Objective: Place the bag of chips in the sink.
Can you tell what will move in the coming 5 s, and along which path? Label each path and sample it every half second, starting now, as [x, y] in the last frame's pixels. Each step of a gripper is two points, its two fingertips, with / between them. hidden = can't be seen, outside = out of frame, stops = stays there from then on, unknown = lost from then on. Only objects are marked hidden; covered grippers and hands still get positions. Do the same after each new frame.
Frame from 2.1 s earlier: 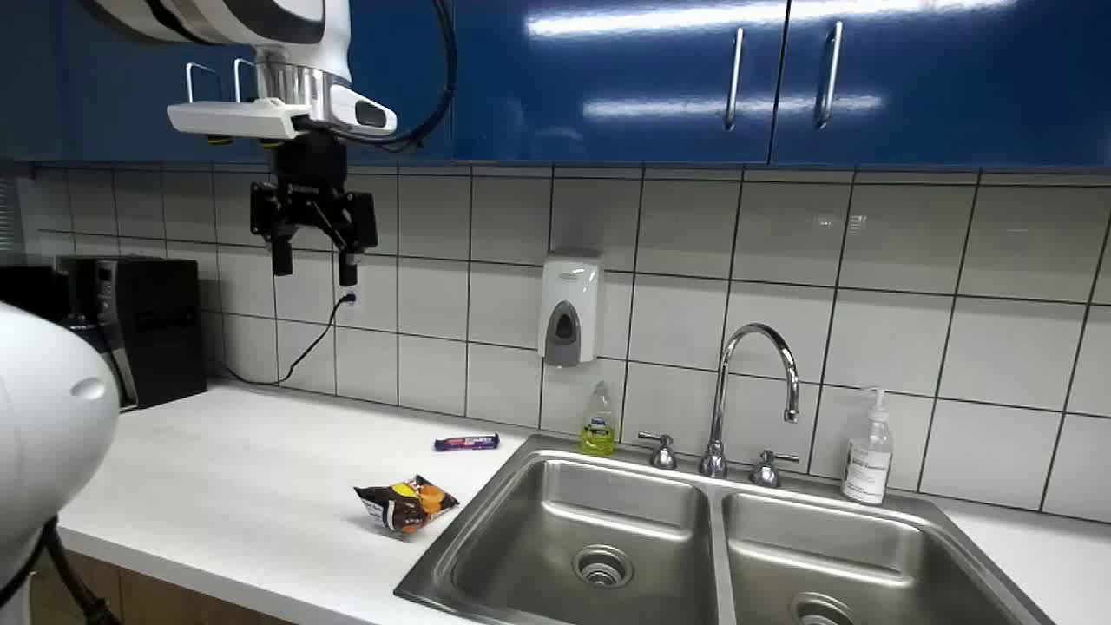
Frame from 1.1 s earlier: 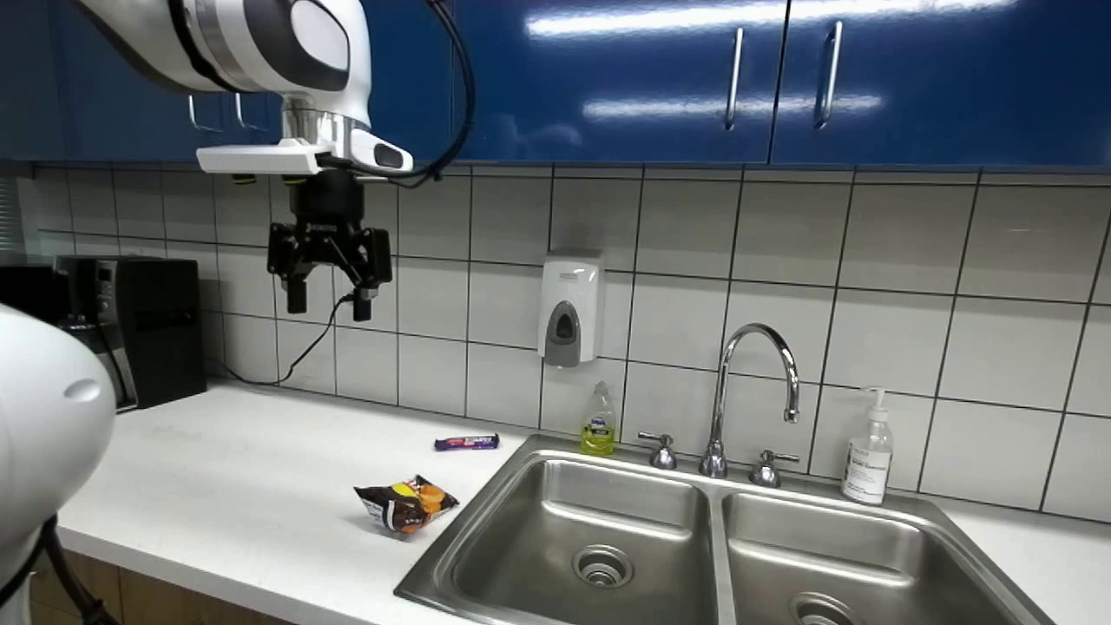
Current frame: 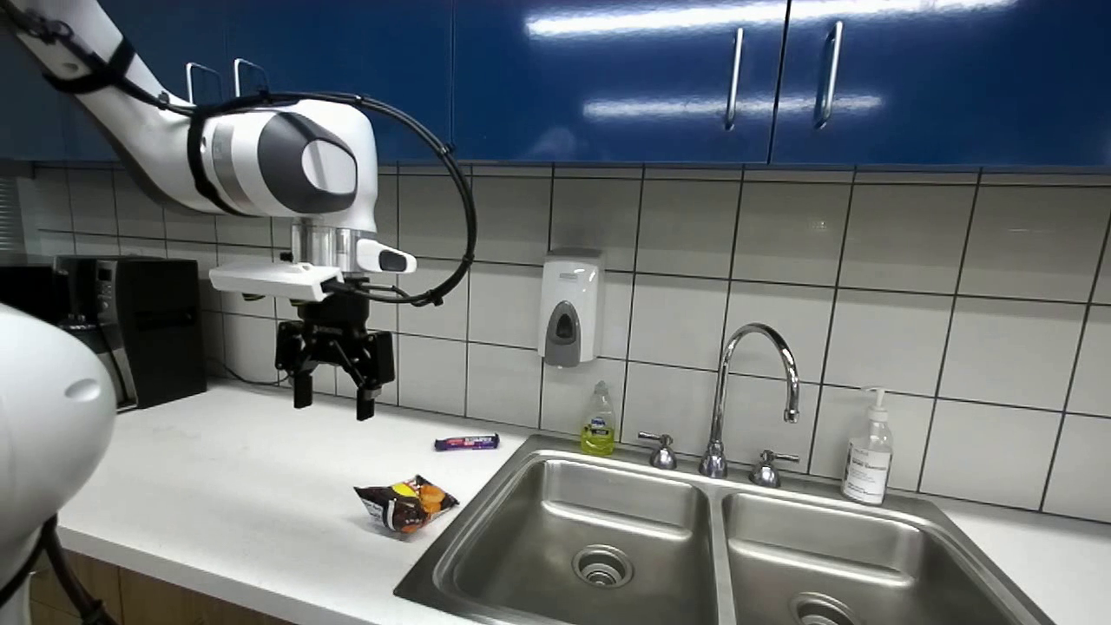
gripper: [366, 418]/[305, 408] [374, 445]/[315, 436] [391, 454]/[336, 447] [416, 453]/[363, 448] [437, 466]/[387, 461] [448, 479]/[399, 474] [446, 494]/[396, 488] [442, 498]/[398, 493] [427, 502]/[413, 500] [422, 498]/[421, 498] [426, 489]/[426, 489]

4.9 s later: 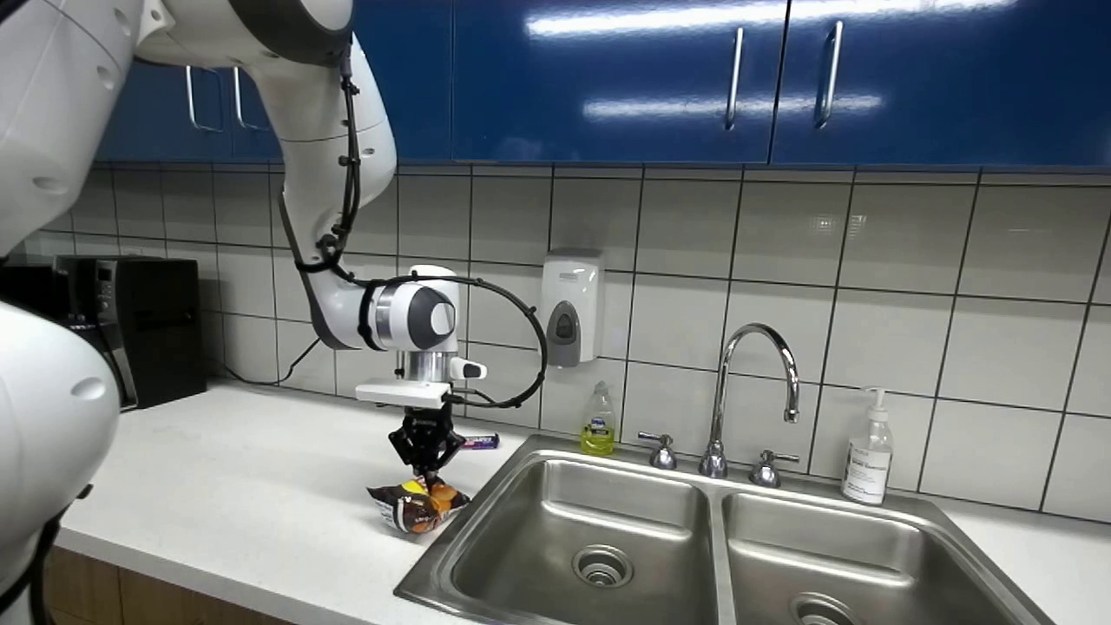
black and orange chip bag: [418, 507] [424, 472] [429, 450] [466, 449] [511, 453] [544, 472] [556, 519] [569, 567] [574, 596] [572, 609] [568, 608]
gripper: [425, 492]/[425, 492] [431, 457]/[430, 457] [435, 436]/[435, 436] [472, 434]/[471, 434] [520, 439]/[519, 439] [554, 445]/[554, 445] [585, 492]/[584, 492] [584, 555]/[584, 555] [573, 592]/[572, 592] [573, 601]/[573, 600] [582, 591]/[558, 575]

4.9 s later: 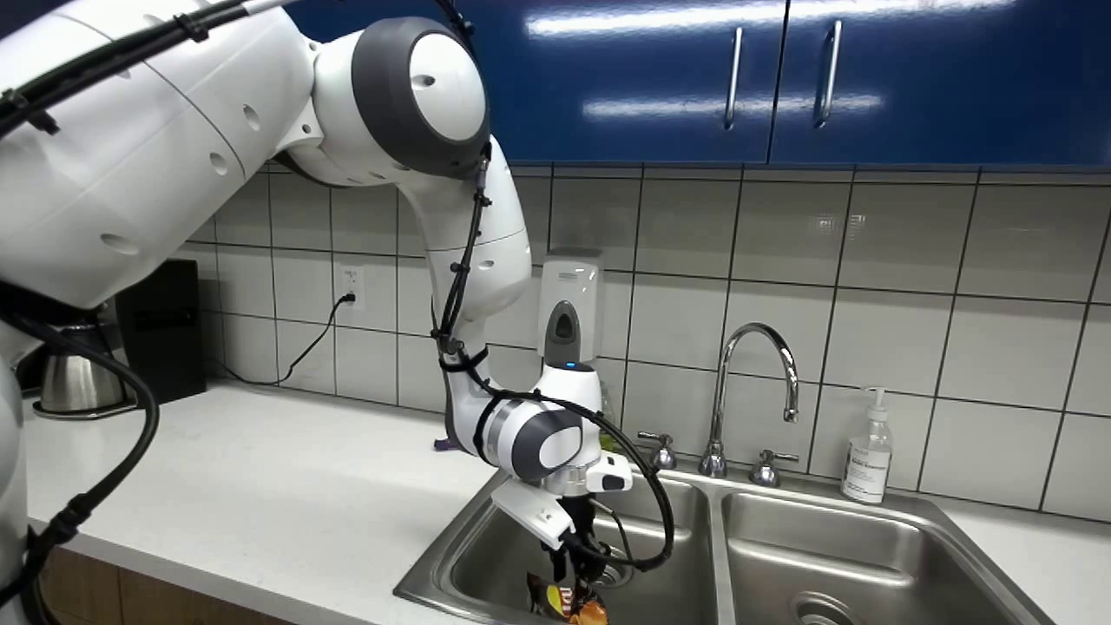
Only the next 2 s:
gripper: [581, 597]/[560, 583] [590, 543]/[548, 520] [559, 517]/[512, 498] [527, 503]/[475, 485] [486, 491]/[430, 472]

